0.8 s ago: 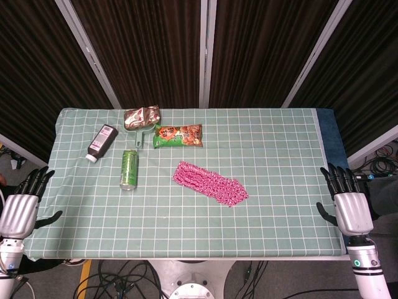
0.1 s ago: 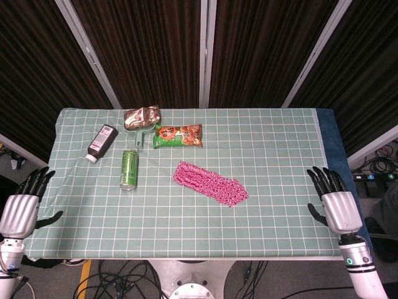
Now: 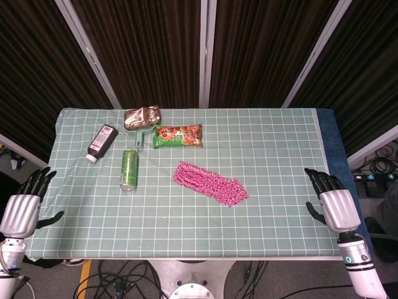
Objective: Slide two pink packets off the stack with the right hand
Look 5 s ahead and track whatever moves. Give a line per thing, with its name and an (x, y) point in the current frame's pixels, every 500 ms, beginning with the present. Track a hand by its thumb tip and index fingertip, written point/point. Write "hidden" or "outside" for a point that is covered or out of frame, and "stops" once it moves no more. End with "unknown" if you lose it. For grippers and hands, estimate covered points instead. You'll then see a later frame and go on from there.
pink patterned packet: (236, 196) (236, 196) (236, 196) (236, 196) (236, 196) (236, 196) (243, 193) (253, 193) (268, 194) stops
left robot hand: (63, 212)/(56, 171) (62, 213)/(55, 173) (62, 214)/(54, 173) (60, 213)/(52, 173) (56, 212)/(47, 172) (55, 213)/(47, 172) (57, 213)/(48, 173) stops
right robot hand: (307, 202)/(305, 169) (295, 197)/(282, 180) (278, 204)/(264, 184) (257, 212)/(245, 194) (241, 206)/(231, 192) (244, 206)/(234, 191) (252, 206)/(243, 190) (262, 207)/(254, 190) (277, 208)/(270, 191) (280, 205)/(271, 186) (257, 201)/(248, 184)

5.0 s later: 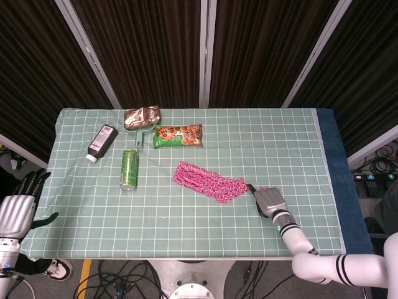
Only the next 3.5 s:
pink patterned packet: (236, 189) (236, 189) (236, 194) (232, 204) (227, 216) (224, 221) (223, 224) (223, 224)
right robot hand: (257, 201)/(248, 184) (252, 202)/(244, 186) (252, 207)/(244, 191) (250, 219)/(240, 201) (248, 231)/(235, 214) (255, 214)/(241, 193) (274, 195)/(262, 168) (320, 191)/(313, 160)

